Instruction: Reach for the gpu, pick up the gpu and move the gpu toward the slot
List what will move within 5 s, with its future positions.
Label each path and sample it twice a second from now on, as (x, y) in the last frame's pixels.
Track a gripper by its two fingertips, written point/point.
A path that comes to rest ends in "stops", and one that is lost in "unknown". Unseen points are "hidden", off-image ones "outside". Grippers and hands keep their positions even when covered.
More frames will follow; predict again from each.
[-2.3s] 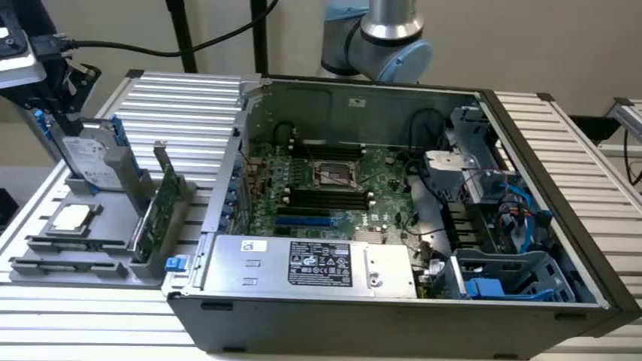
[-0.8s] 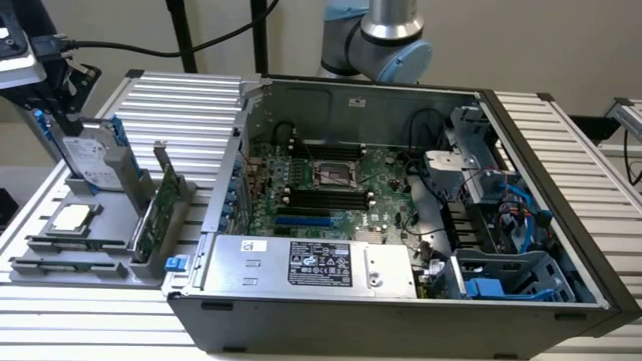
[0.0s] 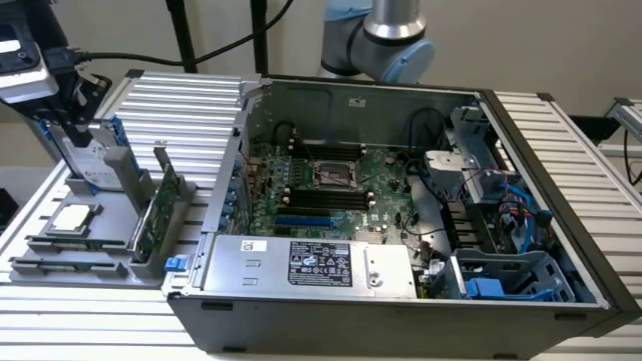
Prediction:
black two-finger gripper: (79, 146)/(86, 144) (94, 152)/(101, 150) (110, 156)/(117, 154) (124, 158)/(131, 156) (124, 158)/(131, 156) (124, 158)/(131, 156) (124, 158)/(131, 156) (122, 159)/(133, 157) (119, 159)/(135, 158) (115, 159)/(138, 158) (115, 164)/(139, 163)

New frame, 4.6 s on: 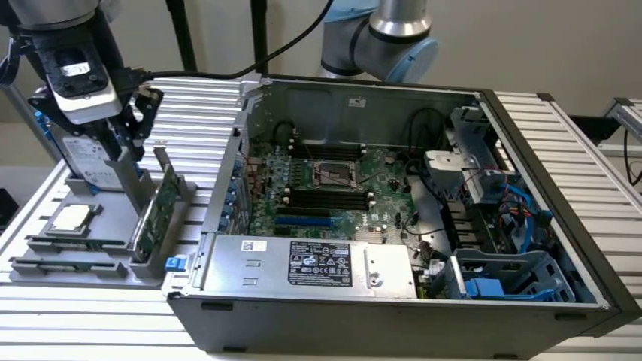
black two-finger gripper: (114, 159)/(138, 158) (115, 165)/(139, 164) (116, 171)/(140, 169) (117, 178)/(141, 175) (119, 184)/(143, 182) (121, 189)/(145, 187) (123, 194)/(147, 191) (125, 198)/(149, 195) (126, 203)/(151, 199) (130, 206)/(154, 202) (133, 209)/(157, 205)

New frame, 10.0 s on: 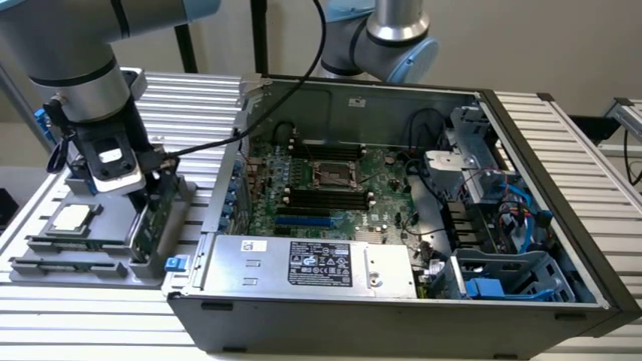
green graphics card: (154, 211) (151, 206) (147, 201) (142, 195) (139, 188) (138, 179) (140, 167) (147, 154) (157, 142) (173, 134) (190, 127)
black two-finger gripper: (139, 210)/(154, 205) (137, 205)/(151, 201) (134, 198)/(148, 195) (130, 189)/(145, 186) (127, 180)/(143, 176) (126, 168)/(142, 165) (127, 154)/(143, 152) (134, 139)/(151, 137) (144, 126)/(162, 125) (161, 115)/(180, 115) (180, 106)/(199, 107)

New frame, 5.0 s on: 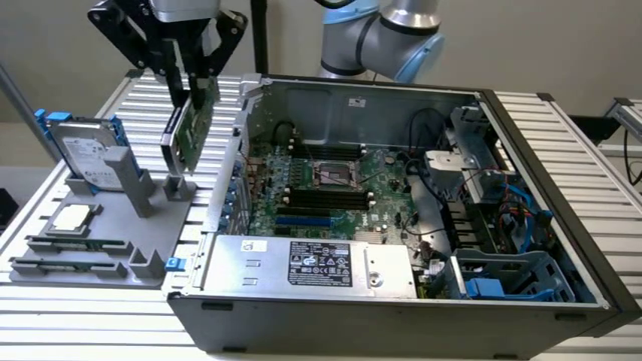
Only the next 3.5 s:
green graphics card: (190, 127) (206, 127) (223, 126) (239, 126) (263, 126) (287, 127) (307, 128) (325, 129)
black two-finger gripper: (180, 106)/(199, 107) (198, 105)/(217, 107) (217, 104)/(236, 106) (235, 104)/(254, 106) (260, 105)/(278, 107) (282, 106)/(301, 108) (302, 108)/(321, 110) (318, 109)/(338, 111)

